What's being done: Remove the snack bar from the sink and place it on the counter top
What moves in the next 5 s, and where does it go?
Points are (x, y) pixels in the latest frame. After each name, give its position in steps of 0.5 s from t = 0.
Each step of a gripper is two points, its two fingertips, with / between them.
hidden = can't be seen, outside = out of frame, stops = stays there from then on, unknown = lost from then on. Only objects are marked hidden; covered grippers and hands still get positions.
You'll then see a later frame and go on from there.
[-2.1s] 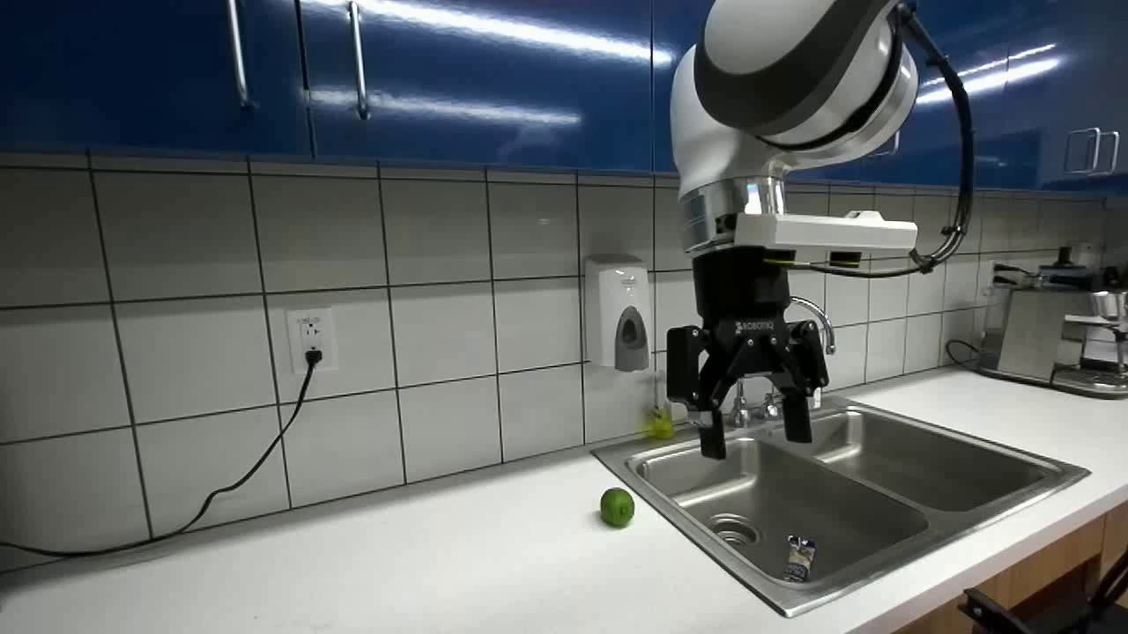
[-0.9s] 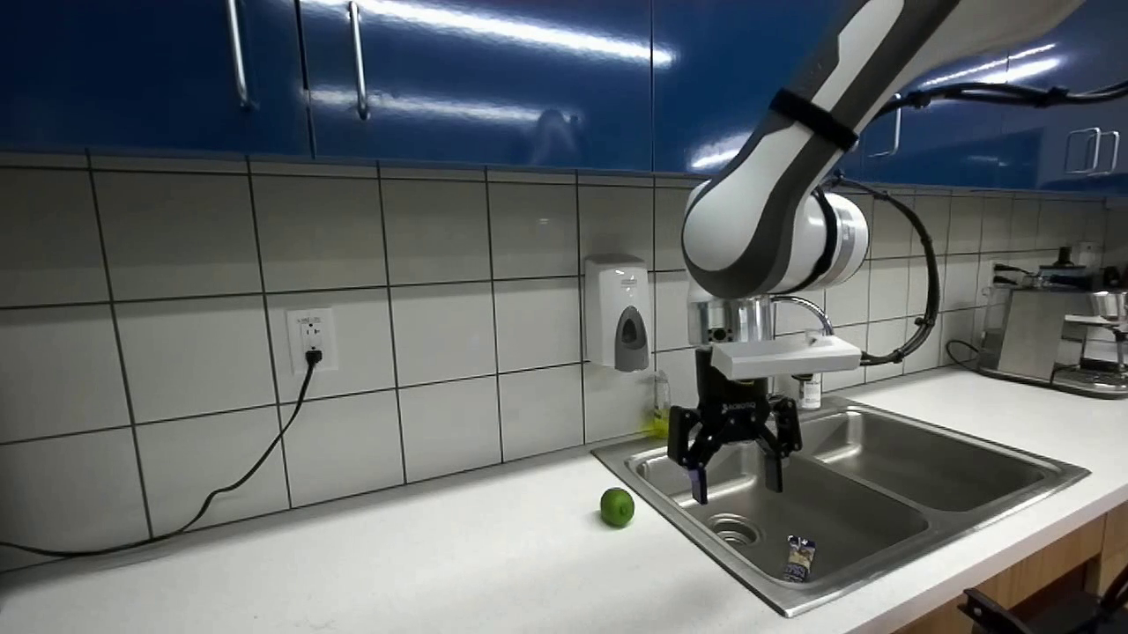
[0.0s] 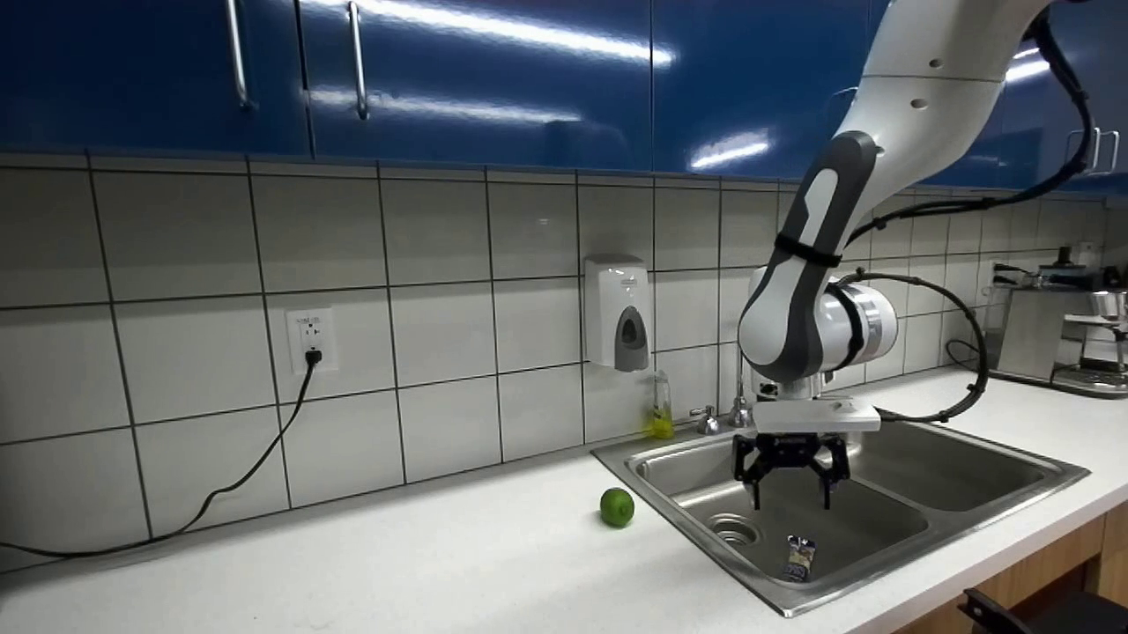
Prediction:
gripper: (820, 505)/(758, 507) (838, 509)/(778, 509) (837, 515)/(777, 514) (836, 518)/(776, 518) (831, 528)/(772, 525) (828, 539)/(771, 533) (833, 551)/(778, 543) (835, 566)/(782, 559) (833, 569)/(781, 561) (814, 565)/(788, 561) (809, 561)/(790, 558)

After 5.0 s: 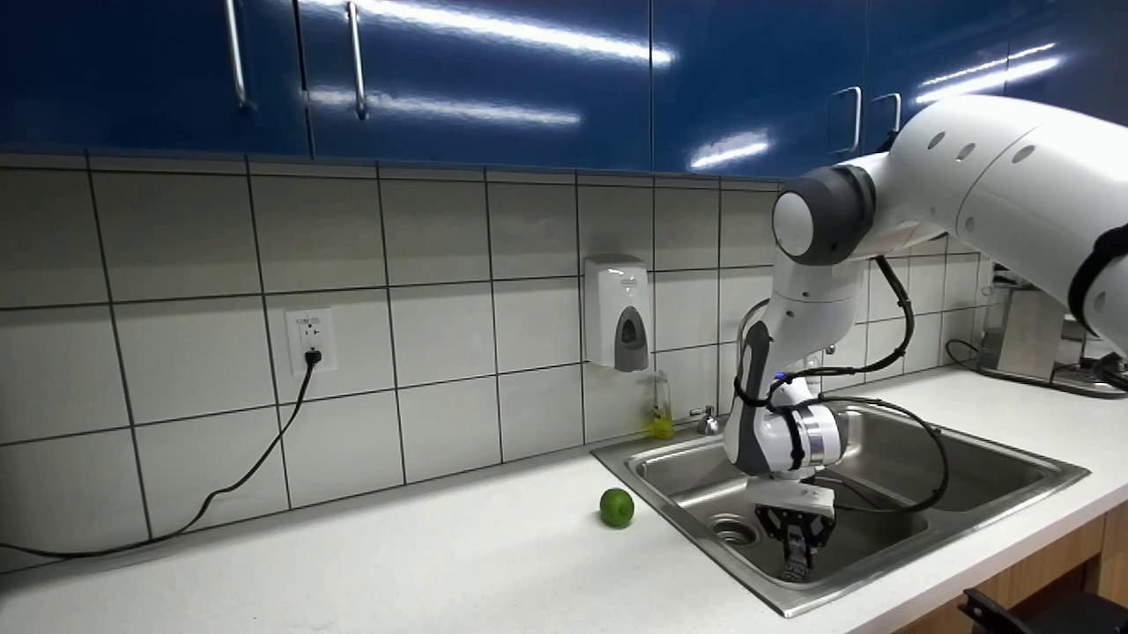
snack bar in blue wrapper: (797, 562) (791, 553) (786, 530) (787, 518) (787, 506) (788, 494) (791, 492) (778, 506) (751, 532) (723, 568) (696, 598)
gripper: (809, 561)/(790, 558) (803, 552)/(785, 549) (800, 528)/(781, 525) (794, 512)/(776, 513) (787, 500)/(769, 502) (789, 484)/(771, 488) (788, 477)/(770, 483) (768, 487)/(751, 496) (733, 512)/(717, 523) (702, 549)/(687, 562) (671, 579)/(655, 592)

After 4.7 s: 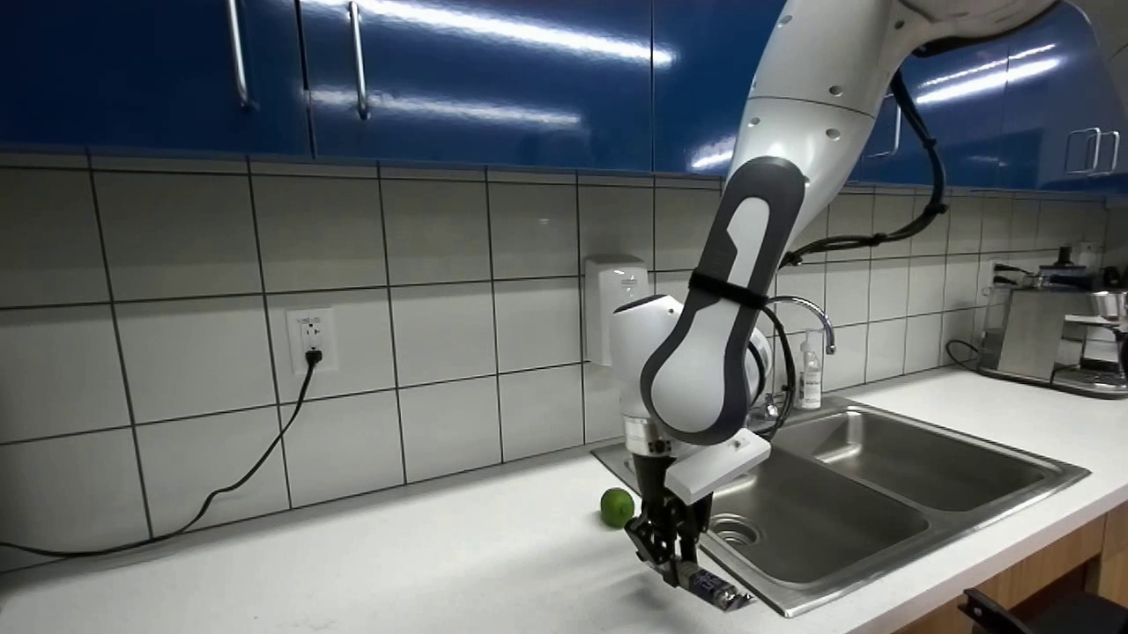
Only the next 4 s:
snack bar in blue wrapper: (710, 586) (684, 608) (664, 607) (649, 606) stops
gripper: (688, 566)/(672, 579) (662, 587)/(646, 600) (658, 584)/(631, 604) (665, 561)/(621, 592) (678, 534)/(634, 562) (719, 514)/(673, 538) (765, 508)/(716, 530) (795, 510)/(742, 531) (797, 510)/(744, 530)

